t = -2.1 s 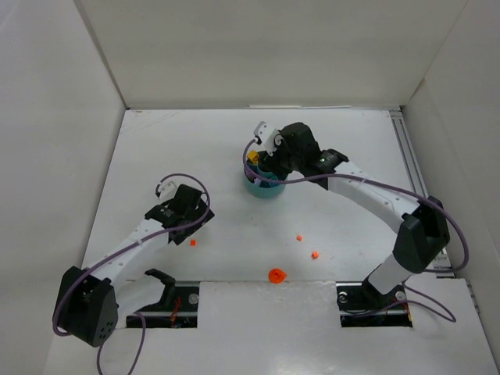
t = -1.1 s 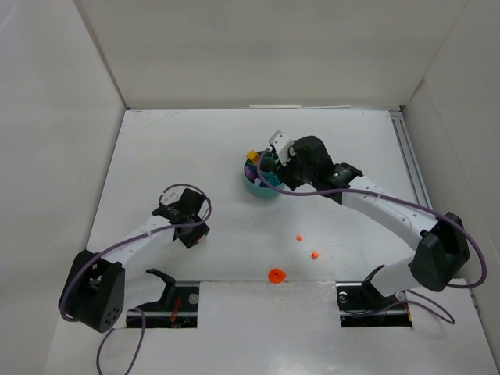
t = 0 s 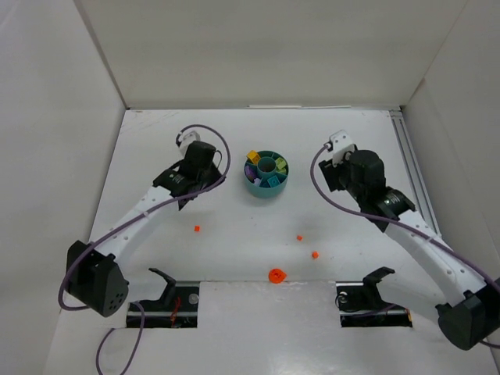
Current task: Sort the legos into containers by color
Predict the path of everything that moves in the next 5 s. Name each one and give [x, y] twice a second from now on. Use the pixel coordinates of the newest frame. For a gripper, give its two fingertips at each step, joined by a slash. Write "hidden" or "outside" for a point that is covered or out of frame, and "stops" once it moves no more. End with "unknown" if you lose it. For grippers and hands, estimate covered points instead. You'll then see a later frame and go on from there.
small orange lego: [197, 228] [197, 228] [197, 228] [196, 228] [204, 215] [214, 199] hidden hidden hidden hidden hidden
robot's left gripper: [220, 177]/[222, 176] [203, 218]/[206, 216] [194, 228]/[199, 224] [192, 229]/[197, 225] [195, 227]/[198, 225] [233, 163]/[237, 161] [265, 155]/[268, 154] [267, 157]/[272, 156] [252, 158]/[276, 154] [220, 180]/[249, 175] [217, 191]/[245, 185]
robot's right gripper: [326, 171]/[342, 162] [327, 181]/[342, 172] [324, 186]/[338, 177] [323, 186]/[338, 176] [322, 186]/[337, 176] [342, 182]/[359, 175] [348, 182]/[365, 177] [345, 183]/[363, 177] [324, 195]/[340, 184] [288, 245]/[297, 233] [295, 242]/[303, 235]

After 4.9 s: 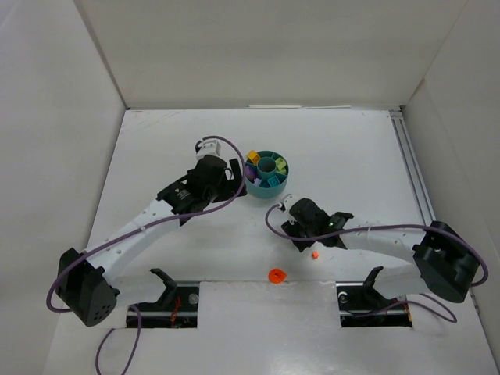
robot's left gripper: [217, 190]/[245, 185] [218, 189]/[246, 184] [215, 189]/[243, 183] [210, 199]/[237, 193] [214, 203]/[240, 197] [222, 206]/[249, 203] [260, 258]/[282, 272] [266, 271]/[283, 284] [274, 275]/[282, 282] [276, 272]/[287, 280] [280, 271]/[286, 276]
robot's right gripper: [294, 242]/[302, 234] [296, 239]/[300, 236] [299, 237]/[300, 235] [280, 163]/[281, 162] [269, 167]/[271, 165] [263, 169]/[272, 157] [303, 169]/[318, 157] [316, 182]/[332, 171] [320, 185]/[336, 175] [324, 186]/[340, 176] [324, 189]/[340, 179]

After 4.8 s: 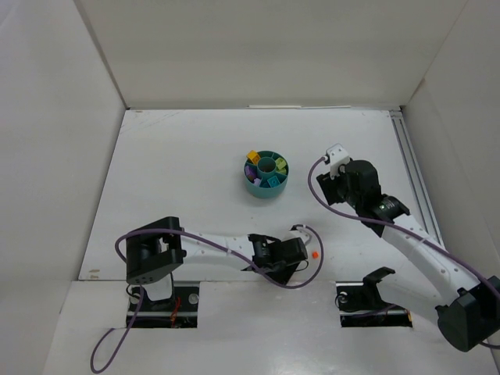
large round orange lego: hidden hidden [259, 173] [266, 157] hidden hidden [266, 170] [266, 170] [266, 170] [266, 170] hidden
robot's left gripper: [278, 273]/[286, 279] [276, 262]/[283, 267] [262, 210]/[270, 212] [258, 156]/[266, 157] [262, 159]/[270, 161] [255, 159]/[278, 164] [228, 176]/[256, 178] [222, 190]/[250, 191] [223, 190]/[251, 191] [223, 191]/[251, 191] [217, 188]/[245, 187]
robot's right gripper: [324, 187]/[341, 177] [326, 187]/[342, 178] [340, 183]/[358, 175] [344, 184]/[362, 177] [344, 186]/[362, 179] [335, 195]/[352, 186] [298, 245]/[310, 232] [303, 253]/[316, 245] [308, 254]/[314, 251] [311, 256]/[314, 254] [292, 229]/[295, 227]

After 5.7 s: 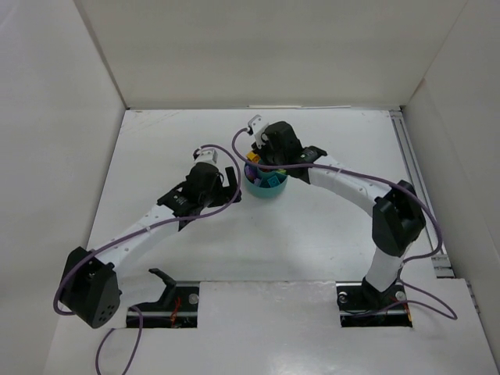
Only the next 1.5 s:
robot's left gripper: [214, 195]/[240, 192] [214, 196]/[240, 193] [201, 195]/[228, 186] [189, 196]/[214, 183]
robot's right gripper: [264, 158]/[266, 155] [260, 161]/[268, 154] [300, 160]/[324, 145] [348, 178]/[378, 170]

